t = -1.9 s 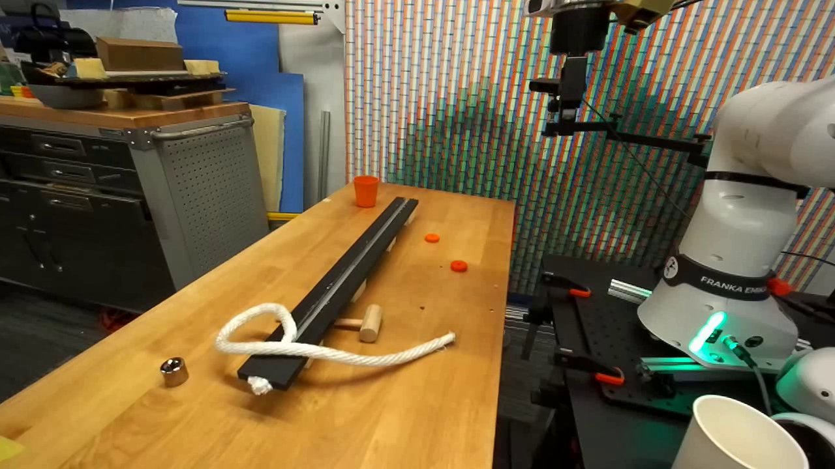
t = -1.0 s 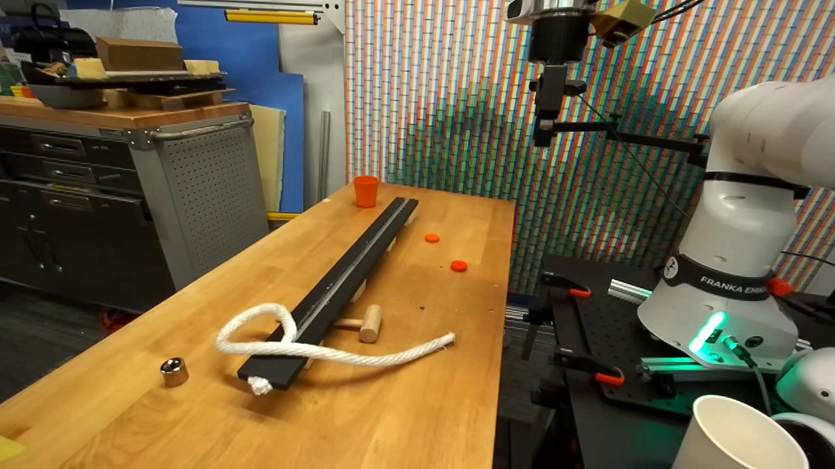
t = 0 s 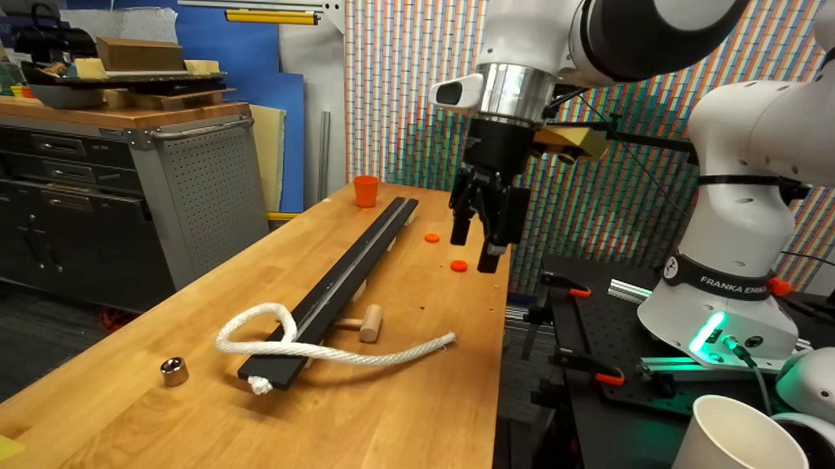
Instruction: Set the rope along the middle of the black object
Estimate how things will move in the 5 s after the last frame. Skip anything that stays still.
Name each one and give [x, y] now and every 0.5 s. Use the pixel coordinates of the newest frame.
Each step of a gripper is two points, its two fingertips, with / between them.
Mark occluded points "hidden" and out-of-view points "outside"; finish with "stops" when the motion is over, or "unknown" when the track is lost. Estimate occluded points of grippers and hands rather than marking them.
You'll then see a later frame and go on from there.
white rope: [316, 347] [316, 347] [316, 347] [316, 347] [316, 347] [316, 347] [312, 340] [302, 324] [300, 307] [305, 292] [311, 279]
gripper: [458, 245]/[485, 271] [456, 314]/[488, 351] [432, 343]/[460, 386] [408, 354]/[426, 396] [416, 357]/[431, 397] [413, 357]/[421, 382] [408, 334]/[409, 339] [384, 294]/[385, 299] [368, 244]/[369, 248] [364, 222]/[364, 227] [370, 219]/[370, 223]

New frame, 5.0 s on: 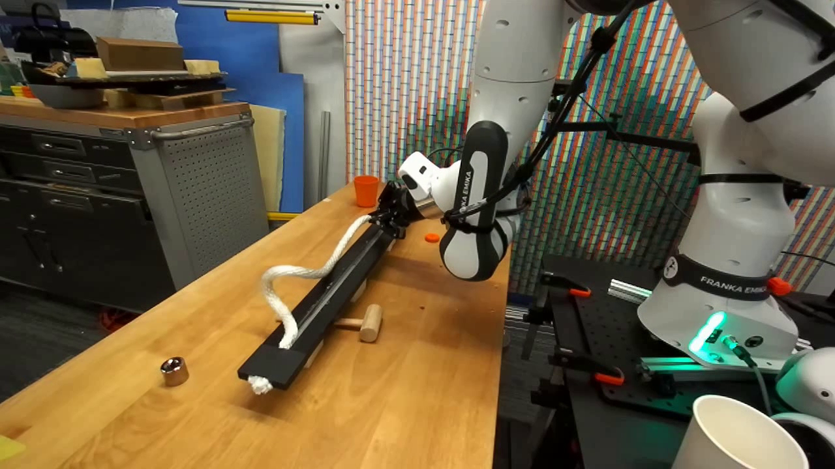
white rope: [311, 279] [312, 278] [312, 277] [317, 275] [319, 274] [321, 274] [326, 273] [329, 272] [333, 273] stops
gripper: [370, 219]/[370, 223] [369, 215]/[369, 219] [373, 225]/[374, 229] [385, 221]/[387, 225] [387, 216]/[389, 220] [394, 218]/[396, 221] [398, 214]/[400, 218] [403, 206]/[404, 210] [406, 207]/[407, 210] [411, 207]/[413, 211] [412, 210]/[414, 214]

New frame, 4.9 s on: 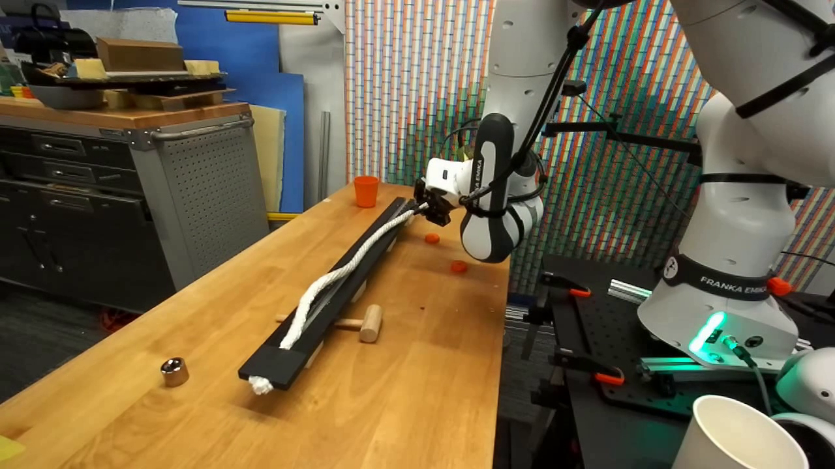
gripper: [412, 210]/[414, 213] [412, 210]/[414, 214] [399, 203]/[401, 206] [396, 203]/[398, 206] [403, 201]/[405, 204] [400, 204]/[402, 207] [397, 204]/[399, 207] [390, 197]/[399, 208] [384, 188]/[400, 207] [394, 196]/[398, 201] [397, 196]/[398, 197]

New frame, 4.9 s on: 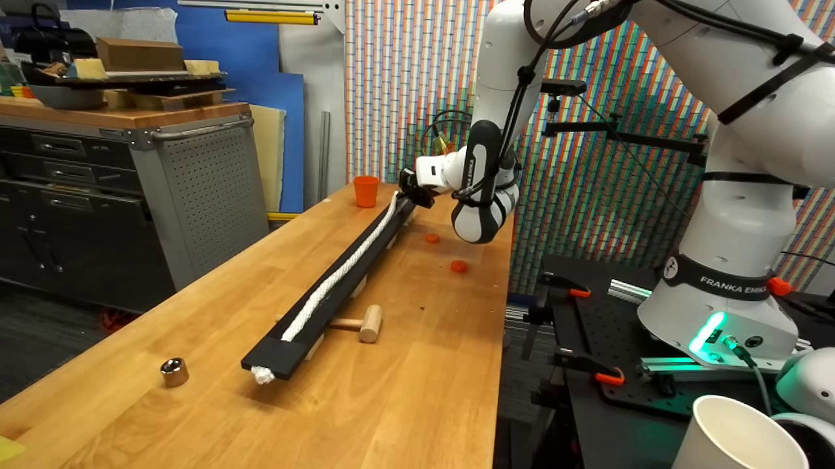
gripper: [397, 197]/[397, 197] [399, 195]/[399, 195] [408, 198]/[409, 199] [433, 178]/[433, 179] [471, 187]/[473, 188] [500, 240]/[501, 241] [509, 246]/[509, 247] [500, 246]/[500, 248] [455, 216]/[455, 217] [430, 165]/[426, 169] [422, 124]/[413, 136]

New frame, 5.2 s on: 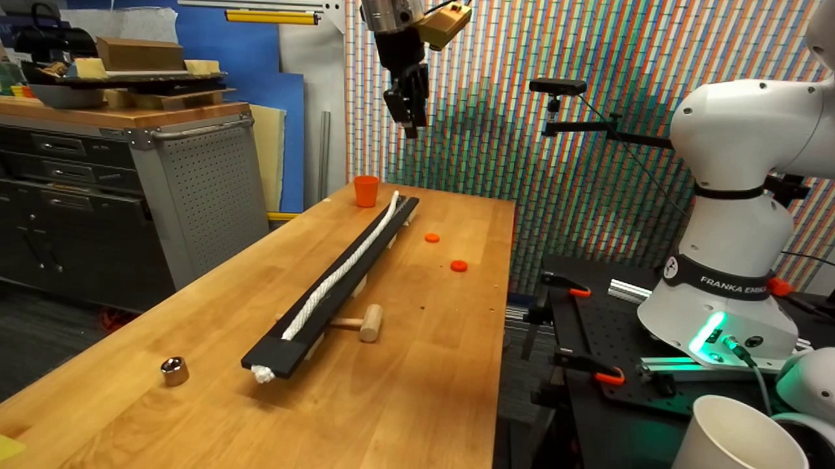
gripper: [422, 124]/[414, 136] [416, 122]/[405, 145] [394, 145]/[380, 168] [397, 155]/[379, 178] [401, 158]/[378, 182] [398, 156]/[373, 178] [404, 168]/[377, 189] [415, 178]/[386, 194] [413, 190]/[384, 204] [411, 200]/[387, 212] [408, 208]/[400, 211]

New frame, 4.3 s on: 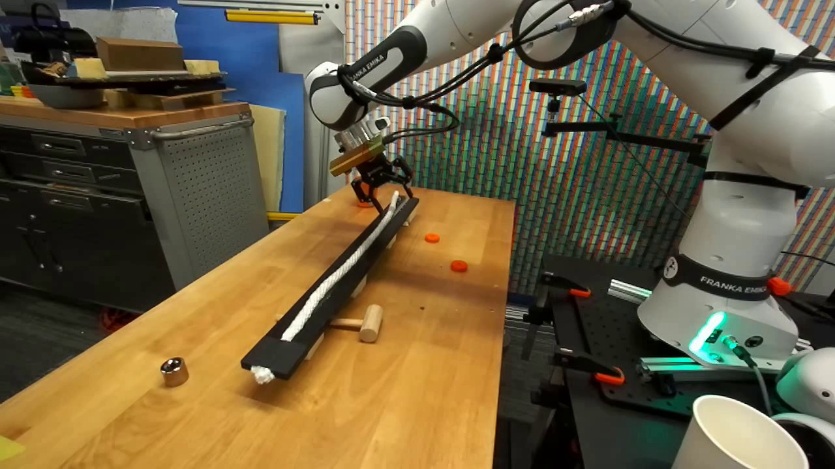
gripper: [412, 196]/[384, 210] [409, 204]/[393, 211] [405, 210]/[402, 211] [400, 207]/[398, 208] [395, 206]/[392, 207] [396, 207]/[394, 208] [398, 207]/[395, 208] [399, 207]/[396, 208] [407, 202]/[389, 207] [407, 197]/[382, 205] [404, 183]/[377, 191]

